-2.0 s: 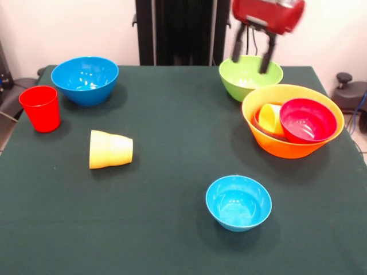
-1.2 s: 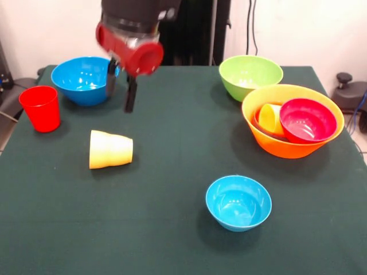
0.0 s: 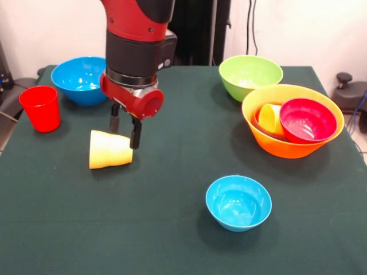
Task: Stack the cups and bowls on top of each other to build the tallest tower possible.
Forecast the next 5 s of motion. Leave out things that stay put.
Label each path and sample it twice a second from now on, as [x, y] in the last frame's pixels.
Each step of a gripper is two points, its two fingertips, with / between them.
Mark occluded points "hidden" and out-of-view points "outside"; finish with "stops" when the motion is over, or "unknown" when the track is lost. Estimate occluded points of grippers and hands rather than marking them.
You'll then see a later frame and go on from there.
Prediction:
gripper: [129, 145]/[115, 133] [118, 136]/[103, 124] [124, 133]/[109, 122] [126, 121]/[112, 109] [123, 113]/[113, 101] [119, 122]/[113, 109] [123, 125]/[118, 111] [121, 124]/[116, 111] [109, 122]/[105, 107] [92, 123]/[90, 109] [98, 132]/[94, 116]

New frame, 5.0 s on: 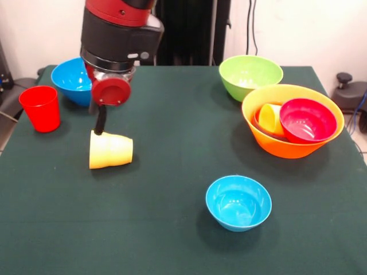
gripper: [95, 130]/[92, 114] [115, 147]/[111, 131] [125, 156]/[121, 140] [118, 153]/[114, 137] [112, 149]/[109, 133] [111, 145]/[107, 129] [113, 140]/[110, 125] [116, 135]/[114, 120] [113, 141]/[111, 126] [115, 153]/[113, 138] [116, 156]/[115, 141]

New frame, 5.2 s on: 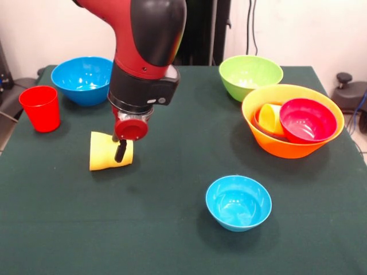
yellow plastic cup: [111, 151] [110, 151] [108, 148] [108, 146] [108, 146] [107, 147] [101, 151] [92, 156] [85, 157] [75, 157] [66, 156]
gripper: [116, 157]/[114, 142] [116, 157]/[115, 143] [119, 149]/[118, 134] [122, 138]/[121, 124] [121, 136]/[121, 122] [120, 139]/[119, 125] [116, 147]/[115, 133] [114, 153]/[114, 139] [113, 153]/[113, 140] [115, 150]/[115, 136] [133, 119]/[132, 105]

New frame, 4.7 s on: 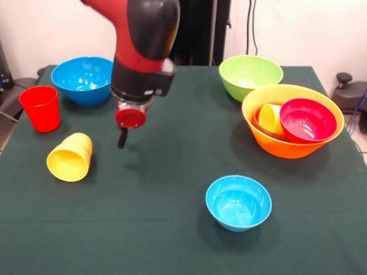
red plastic cup: [41, 109] [41, 109] [41, 109] [41, 109] [41, 109] [41, 109] [41, 109] [44, 108] [59, 110] [65, 117] [56, 122]
gripper: [119, 143]/[119, 130] [133, 111]/[132, 97] [70, 90]/[73, 76] [6, 62]/[10, 50] [14, 60]/[14, 49] [36, 74]/[32, 64] [49, 87]/[41, 79] [59, 102]/[47, 97] [92, 118]/[78, 114] [107, 123]/[92, 120] [93, 119]/[77, 115]

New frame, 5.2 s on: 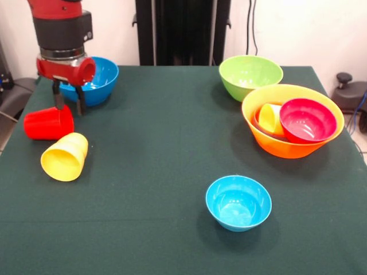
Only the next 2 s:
red plastic cup: [50, 123] [50, 122] [52, 116] [52, 112] [52, 110]
gripper: [82, 114]/[66, 110] [57, 112]/[40, 106] [40, 111]/[23, 104] [45, 109]/[29, 102] [52, 99]/[36, 92]

